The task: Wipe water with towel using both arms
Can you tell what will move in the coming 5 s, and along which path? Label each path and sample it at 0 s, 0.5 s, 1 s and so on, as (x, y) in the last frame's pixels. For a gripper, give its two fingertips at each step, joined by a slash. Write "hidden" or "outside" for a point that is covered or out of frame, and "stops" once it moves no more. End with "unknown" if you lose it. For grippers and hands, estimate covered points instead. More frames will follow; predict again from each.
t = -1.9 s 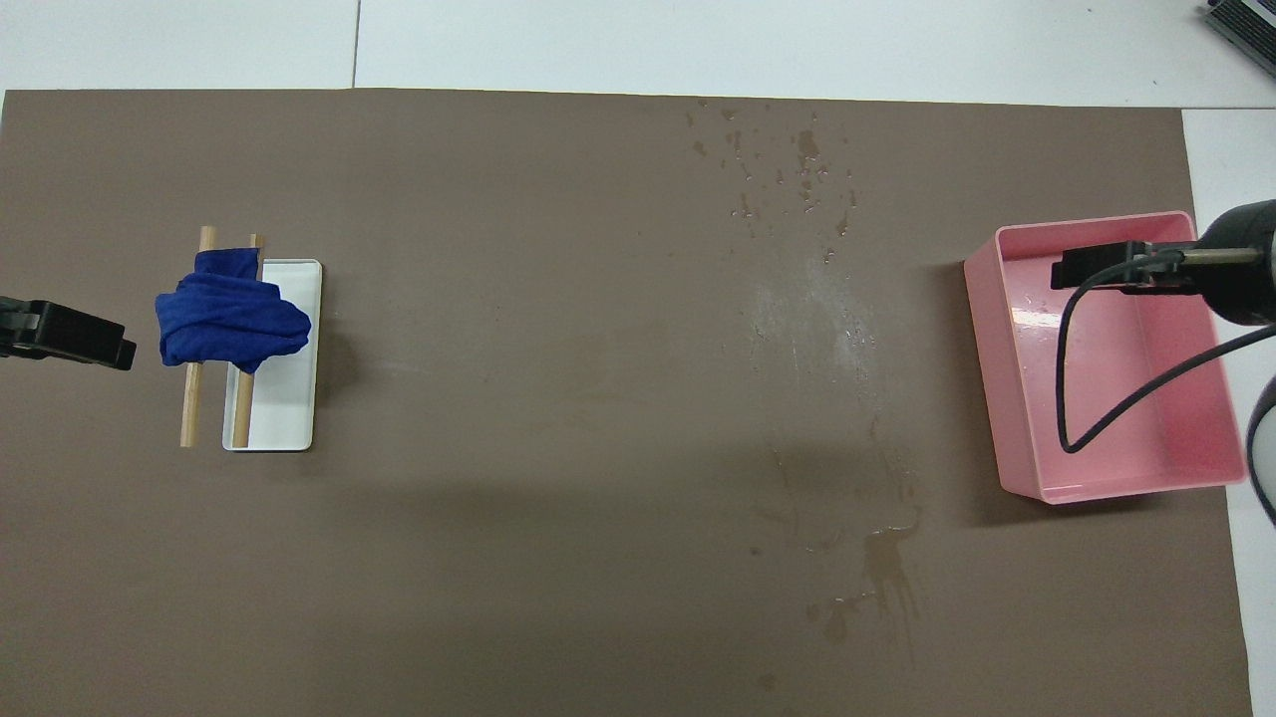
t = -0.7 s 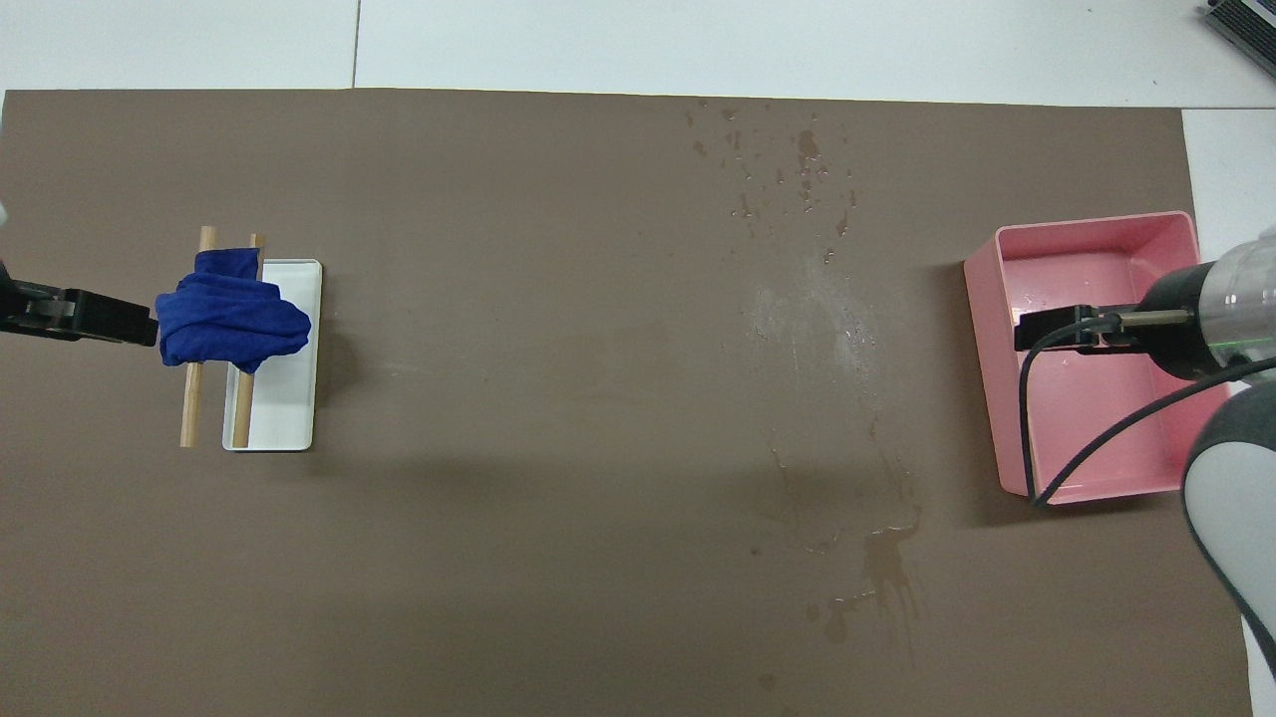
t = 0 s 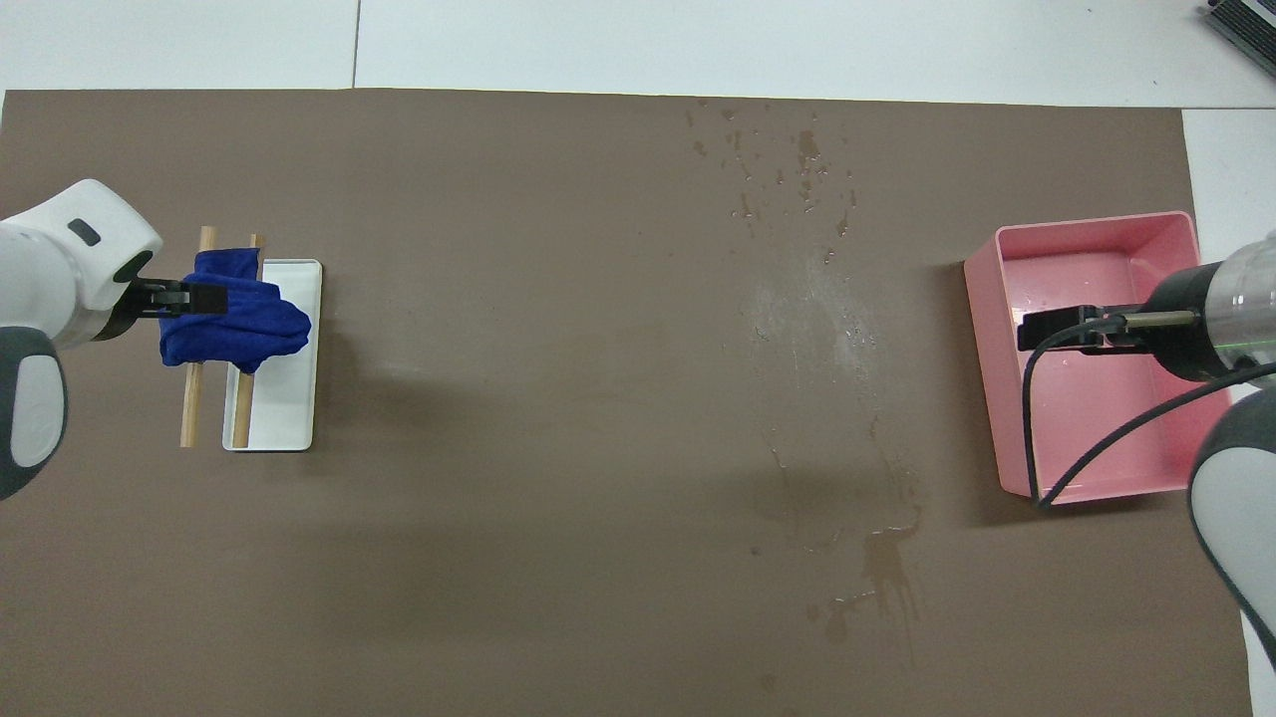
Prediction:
blue towel: (231, 315) (231, 315) (229, 313) (246, 310) (300, 302) (517, 308) (640, 305) (662, 321) stops
robot's left gripper: (235, 295)/(143, 295) (235, 305)/(167, 307) (198, 299)/(173, 300) (193, 292)/(173, 298) (284, 272)/(275, 289) (482, 285)/(479, 308) (619, 299)/(619, 323) (646, 318)/(646, 342) (648, 319)/(648, 343) (645, 309)/(645, 334) (644, 307)/(644, 332)
robot's right gripper: (1139, 337)/(1037, 334) (1145, 342)/(1044, 338) (1143, 349)/(1041, 348) (1055, 379)/(973, 340) (951, 390)/(888, 318) (827, 374)/(803, 273) (712, 360)/(711, 256) (686, 339)/(701, 234) (683, 340)/(698, 235) (664, 314)/(674, 254) (660, 293)/(661, 283)

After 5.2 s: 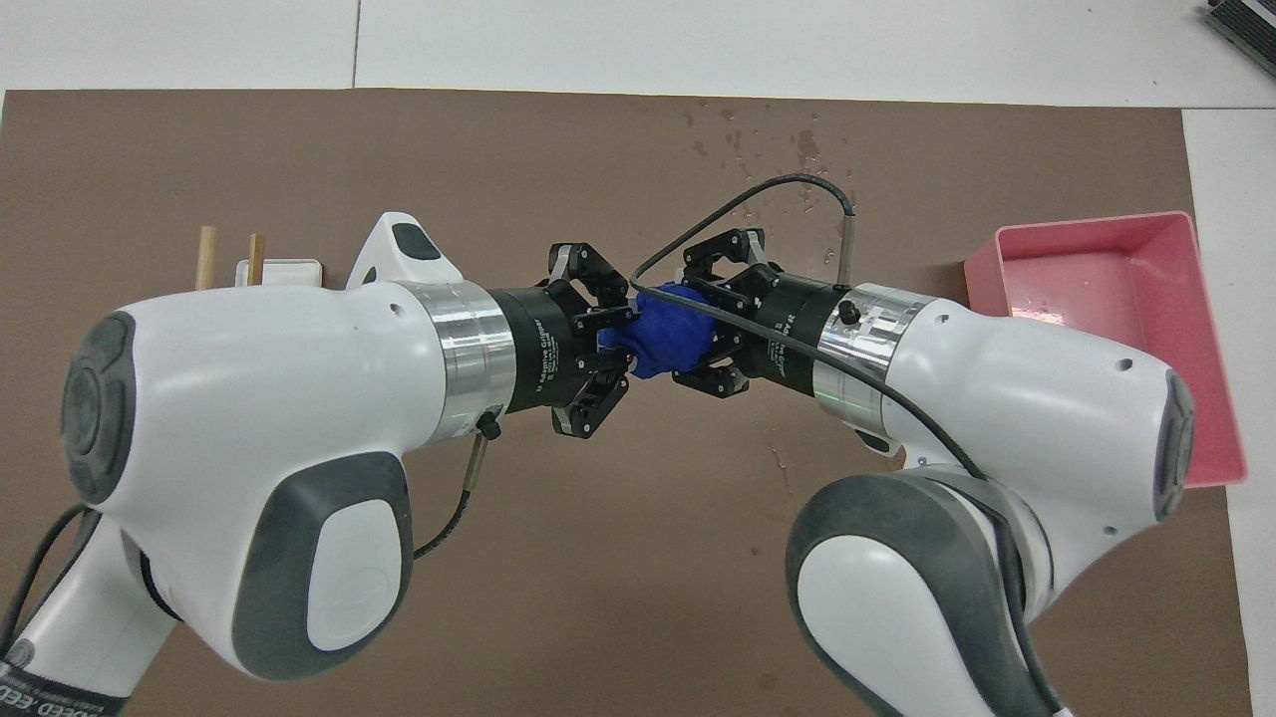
blue towel: (666, 331) (660, 360) (680, 423) (808, 502) (885, 595) (887, 605) (893, 549) (918, 544) (920, 548) (855, 579) (886, 570)
robot's left gripper: (646, 310)/(646, 334) (645, 289)/(644, 365) (510, 202)/(501, 309) (391, 220)/(338, 299) (307, 301)/(207, 321) (213, 363)/(98, 365) (207, 366)/(95, 372) (185, 361)/(73, 368) stops
robot's right gripper: (660, 293)/(660, 289) (655, 332)/(655, 332) (674, 384)/(674, 384) (785, 466)/(785, 466) (854, 561)/(854, 561) (858, 573)/(858, 573) (870, 521)/(870, 521) (921, 513)/(921, 513) (910, 527)/(910, 527) (818, 558)/(818, 558) (876, 545)/(876, 545)

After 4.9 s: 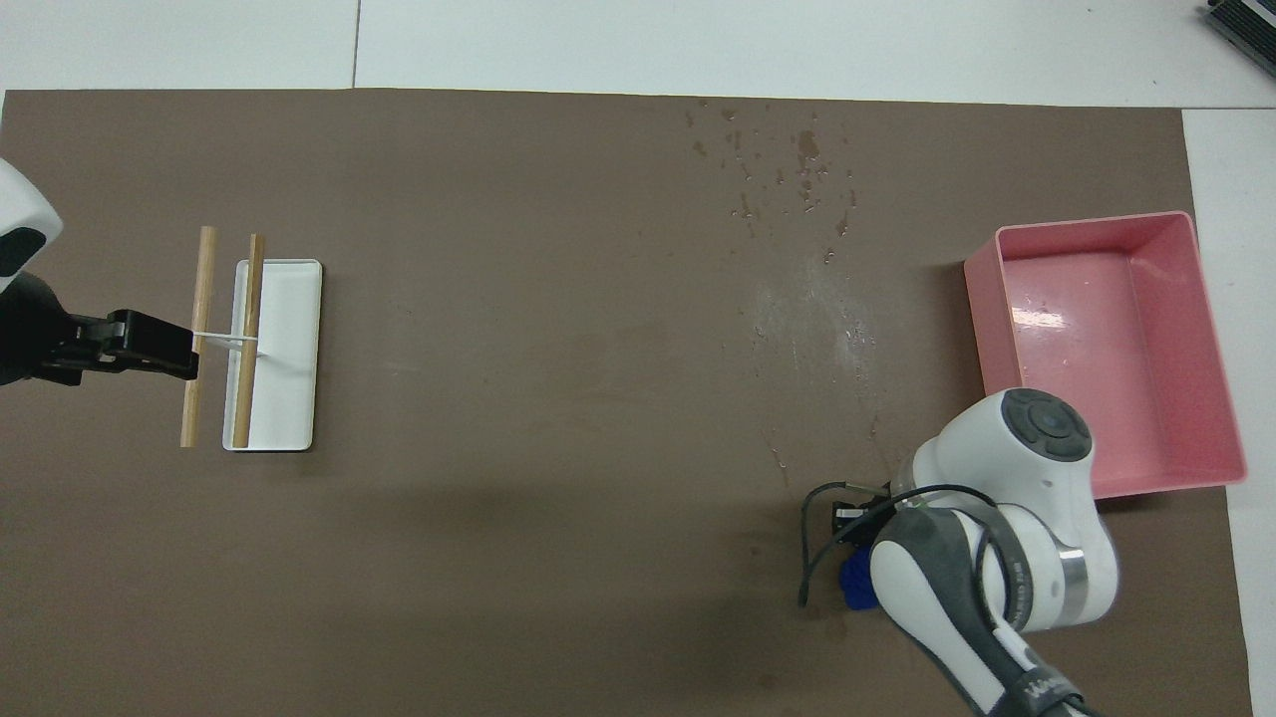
blue towel: (879, 572) (921, 564) (849, 584) (885, 555) (930, 523) (861, 490) (787, 486) (858, 398) (946, 353) (1062, 330) (1144, 316)
robot's right gripper: (860, 546)/(860, 546) (900, 557)/(900, 557) (822, 563)/(822, 563) (821, 552)/(821, 552) (912, 511)/(912, 511) (856, 474)/(856, 474) (747, 466)/(747, 466) (838, 379)/(838, 379) (922, 343)/(922, 343) (1062, 320)/(1062, 320) (1118, 304)/(1118, 304)

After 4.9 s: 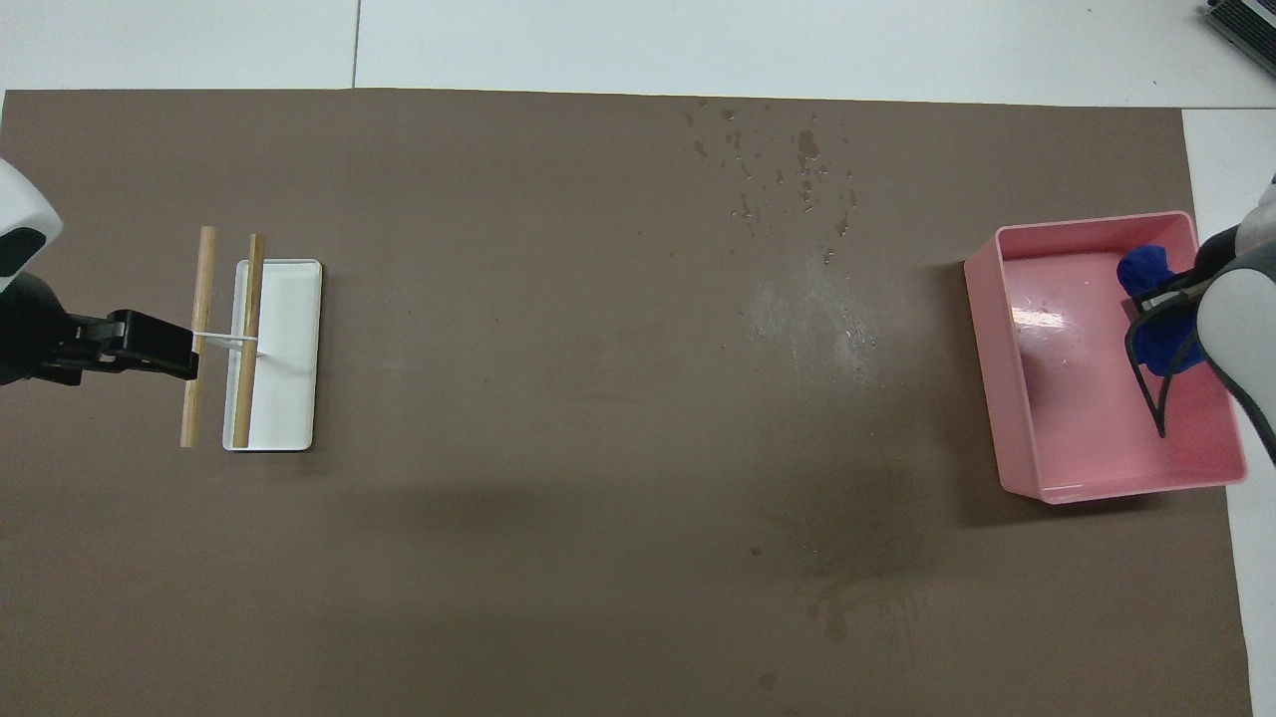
blue towel: (1162, 313) (1097, 326) (1053, 335) stops
robot's right gripper: (1139, 307)/(1139, 307) (1095, 307)/(1081, 312) (1174, 259)/(1099, 288) (1272, 283)/(1176, 314) outside/(1176, 375) (1244, 378)/(1128, 398) (1215, 349)/(1105, 368) (1173, 335)/(1069, 357) (1180, 341)/(1073, 352) (1207, 342)/(1099, 347) (1200, 343)/(1091, 347)

